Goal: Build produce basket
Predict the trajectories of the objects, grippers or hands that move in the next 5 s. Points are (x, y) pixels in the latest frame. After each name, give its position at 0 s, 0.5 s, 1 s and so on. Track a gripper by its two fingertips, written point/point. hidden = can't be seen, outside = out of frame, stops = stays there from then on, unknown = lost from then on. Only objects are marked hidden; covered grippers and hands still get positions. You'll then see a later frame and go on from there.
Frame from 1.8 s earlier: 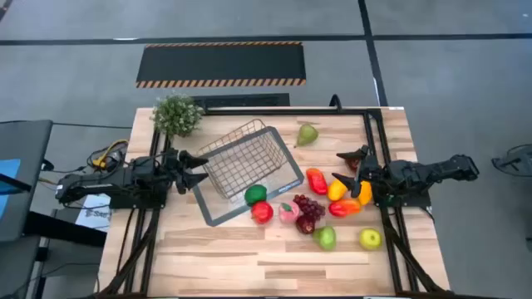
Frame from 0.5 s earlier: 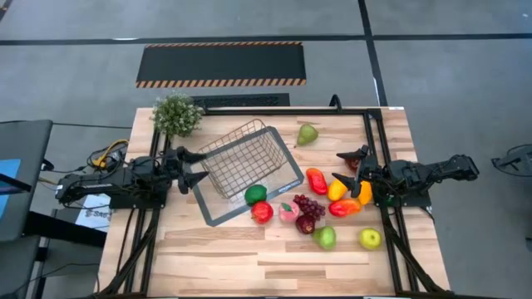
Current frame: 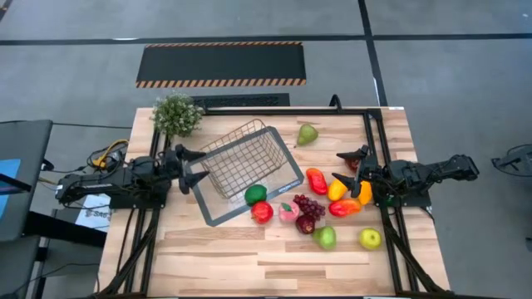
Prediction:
robot's left gripper: (207, 155)/(210, 172) (207, 156)/(209, 168) (204, 149)/(207, 158) (199, 143)/(201, 145) (201, 146)/(201, 145) (189, 132)/(181, 132) (183, 118)/(178, 119) (231, 164)/(233, 175) (260, 180)/(258, 197) (262, 203)/(258, 221) (270, 211)/(268, 230)
robot's right gripper: (332, 173)/(336, 154) (332, 172)/(336, 153) (335, 166)/(335, 158) (335, 161)/(335, 156) (335, 162)/(335, 157) (344, 151)/(339, 147) (364, 125)/(364, 116) (347, 133)/(357, 120) (348, 142)/(357, 129) (349, 146)/(359, 133) (349, 146)/(359, 134)

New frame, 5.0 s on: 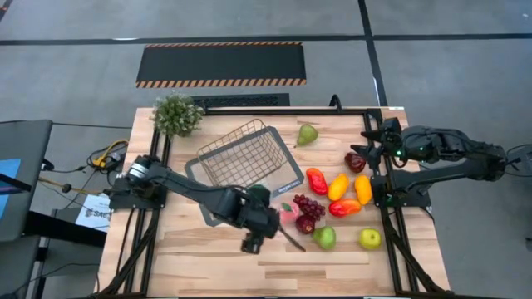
robot's left gripper: (270, 211)/(268, 230) (273, 208)/(276, 227) (266, 201)/(274, 220) (267, 208)/(274, 227) (261, 210)/(270, 228) (267, 212)/(276, 231) (243, 221)/(253, 243) (248, 216)/(256, 238) (247, 217)/(255, 239) (249, 222)/(257, 243) (250, 225)/(255, 240)

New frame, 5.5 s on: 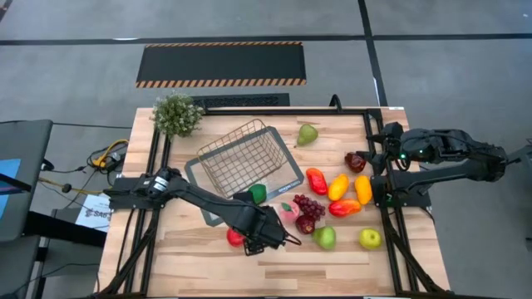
red pomegranate: (237, 237) (238, 236) (239, 235) (238, 234) (241, 237) (249, 238) (257, 234) (262, 232) stops
robot's left gripper: (249, 212)/(253, 234) (243, 233)/(248, 257) (239, 229)/(246, 250) (236, 233)/(248, 251) (230, 225)/(243, 242) (237, 231)/(249, 248) (246, 229)/(257, 247) (249, 225)/(259, 244) (257, 228)/(268, 246) (255, 224)/(266, 243) (252, 214)/(261, 237)

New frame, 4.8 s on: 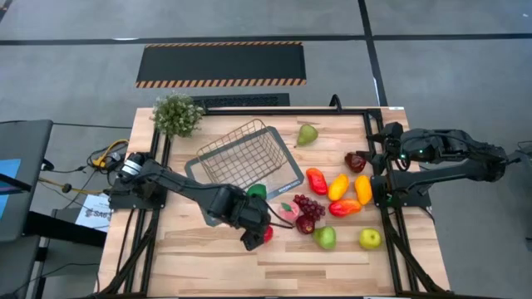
red pomegranate: (263, 233) (262, 233) (260, 234) (259, 235) (258, 236) hidden hidden hidden hidden (261, 147) (253, 139)
robot's left gripper: (248, 213)/(258, 235) (262, 215)/(263, 241) (271, 218)/(263, 243) (273, 222)/(263, 244) (271, 225)/(260, 246) (267, 224)/(257, 244) (266, 223)/(258, 242) (270, 217)/(270, 238) (273, 176)/(282, 196) (253, 129)/(270, 140) (244, 131)/(263, 133)

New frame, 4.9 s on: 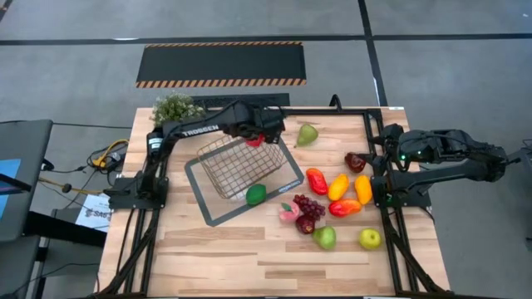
red pomegranate: (254, 137) (249, 147) (249, 152) (249, 156) stops
robot's left gripper: (246, 130)/(265, 134) (239, 143)/(258, 140) (239, 150)/(256, 144) (240, 155)/(256, 148) (238, 154)/(255, 147) (243, 151)/(261, 145) (243, 139)/(263, 137) (267, 155)/(276, 175) (268, 192)/(255, 212) (266, 189)/(253, 207) (271, 189)/(257, 205)

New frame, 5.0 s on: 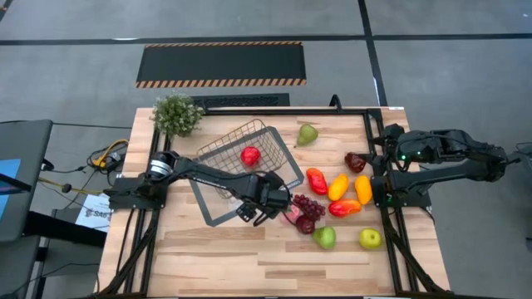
dark green avocado: hidden hidden hidden hidden hidden (240, 220) hidden (225, 221) (223, 216) (222, 209) (227, 209)
robot's left gripper: (271, 189)/(257, 205) (269, 184)/(256, 200) (263, 187)/(258, 208) (257, 204)/(254, 226) (270, 210)/(270, 234) (263, 209)/(267, 231) (233, 216)/(253, 228) (216, 229)/(238, 229) (218, 218)/(239, 216) (222, 214)/(239, 212) (228, 219)/(242, 224)

